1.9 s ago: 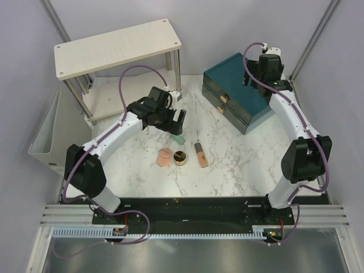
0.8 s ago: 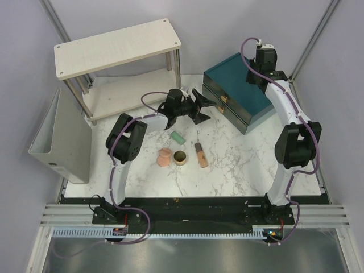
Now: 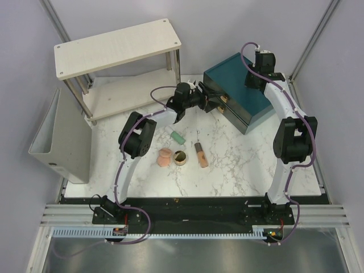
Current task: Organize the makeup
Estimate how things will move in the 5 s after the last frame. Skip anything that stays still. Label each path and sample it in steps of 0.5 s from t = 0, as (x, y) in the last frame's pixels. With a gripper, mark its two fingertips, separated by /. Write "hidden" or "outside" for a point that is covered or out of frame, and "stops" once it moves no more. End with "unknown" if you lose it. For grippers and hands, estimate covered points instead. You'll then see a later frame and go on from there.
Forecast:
clear drawer with gold handle: (243, 89) (243, 89) (243, 89) (243, 89) (235, 95) (227, 100) (224, 102) stops
robot's left gripper: (221, 104)/(223, 94) (223, 101)/(225, 94) (222, 103)/(225, 96) (224, 100)/(225, 96) (217, 104)/(218, 101) (205, 112)/(207, 108) (198, 117)/(202, 111) (188, 117)/(196, 113) (170, 132)/(180, 128) (172, 137)/(182, 132) (176, 139)/(177, 138)

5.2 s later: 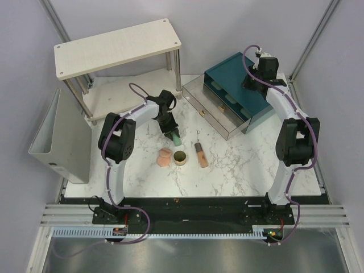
green tube with white cap: (175, 136) (180, 113) (206, 89) (215, 100) (218, 103) (228, 105) (232, 103) (227, 105) (218, 108) (209, 115) (209, 115)
robot's left gripper: (175, 139)/(178, 137) (178, 112)/(183, 110) (206, 89)/(210, 87) (215, 103)/(219, 101) (216, 103)/(221, 100) (212, 102)/(218, 100) (193, 135)/(200, 133) (196, 148)/(205, 147) (191, 154)/(200, 152) (196, 154)/(205, 152) (202, 156)/(204, 155)

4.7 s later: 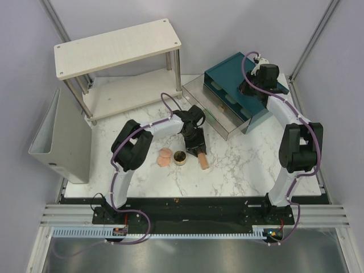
clear drawer with gold handle: (223, 103) (223, 103) (223, 103) (223, 103) (223, 103) (223, 103) (223, 103) (223, 103) (225, 102) (237, 93) (243, 90)
green tube with white cap: (209, 115) (209, 115) (209, 115) (209, 115) (209, 115) (209, 115) (208, 115) (207, 115) (210, 114) (222, 105) (229, 102)
tan foundation tube with gray cap: (202, 158) (200, 160) (202, 148) (212, 119) (218, 106) (216, 101) hidden hidden hidden (219, 94) (221, 94)
robot's left gripper: (198, 156)/(206, 154) (200, 156)/(204, 155) (196, 151)/(201, 150) (214, 107)/(219, 105) (215, 105)/(220, 102) (210, 101)/(216, 96) (206, 98)/(206, 98) (196, 114)/(196, 114) (202, 113)/(202, 113) (217, 108)/(217, 108) (224, 105)/(225, 104)

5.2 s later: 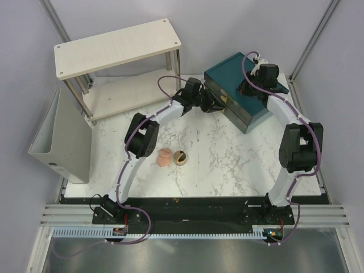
robot's left gripper: (222, 108)/(224, 107) (208, 104)/(212, 102) (169, 110)/(186, 113) (168, 112)/(185, 115) (173, 114)/(188, 117) (178, 118)/(192, 120) (177, 124)/(191, 126) (178, 126)/(192, 128) (182, 125)/(196, 127) (190, 128)/(203, 128) (192, 130)/(205, 130)
robot's right gripper: (237, 89)/(237, 89) (236, 86)/(236, 86) (231, 81)/(233, 82) (221, 66)/(221, 66) (216, 65)/(216, 65) (219, 60)/(219, 60) (221, 61)/(221, 61) (225, 68)/(225, 68) (232, 71)/(245, 74) (252, 69)/(267, 73) (249, 63)/(264, 68)

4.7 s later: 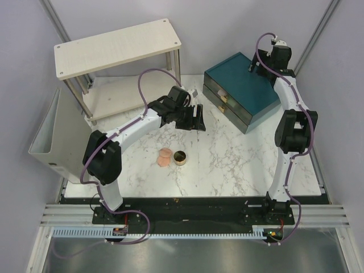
teal drawer organizer: (245, 92) (245, 92) (245, 92) (242, 93) (238, 94) stops
clear drawer with gold handle: (243, 89) (243, 89) (243, 89) (241, 90) (237, 91) stops
clear drawer with gold handle: (241, 99) (241, 99) (241, 99) (239, 100) (234, 101) stops
green tube with white cap: (230, 101) (230, 101) (230, 101) (227, 102) (221, 103) (220, 103) stops
tan foundation tube with gray cap: (222, 93) (222, 93) (222, 93) (220, 93) (215, 93) (213, 94) stops
robot's left gripper: (191, 129)/(205, 129) (192, 130)/(205, 131) (192, 131)/(206, 132) (192, 133)/(205, 134) (191, 133)/(205, 131) (199, 125)/(206, 114) (209, 121)/(213, 109) (211, 117)/(213, 107) (210, 113)/(211, 106) stops
robot's right gripper: (250, 67)/(266, 71) (264, 58)/(279, 64) (260, 65)/(272, 72) (255, 67)/(268, 72) (247, 71)/(260, 75) (247, 70)/(260, 74) (246, 71)/(259, 75) (246, 72)/(259, 76) (246, 73)/(259, 77) (249, 74)/(261, 80) (251, 69)/(263, 75)

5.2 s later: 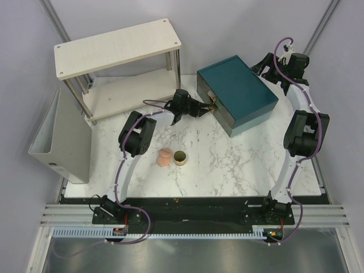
teal drawer organizer: (237, 96) (245, 102) stops
clear drawer with gold handle: (235, 93) (243, 99) stops
clear drawer with gold handle: (233, 102) (241, 109) (242, 110) (242, 110) (242, 110) (244, 109) (243, 109) (239, 115) (231, 124) (229, 126) (229, 126)
green tube with white cap: (218, 104) (232, 114) (234, 115) stops
tan foundation tube with gray cap: (212, 94) (222, 105) (224, 106) stops
robot's left gripper: (210, 110)/(211, 107) (221, 120)/(223, 117) (218, 132)/(224, 122) (219, 134)/(226, 125) (222, 131)/(226, 123) (228, 126)/(230, 121) (229, 124)/(229, 123) (223, 128)/(223, 127) (214, 136)/(214, 135) (203, 138)/(209, 131) (179, 132)/(189, 131)
robot's right gripper: (251, 69)/(262, 75) (251, 67)/(262, 73) (250, 69)/(261, 75) (250, 70)/(261, 76) (249, 72)/(260, 78) (249, 73)/(260, 79) (248, 73)/(259, 79) stops

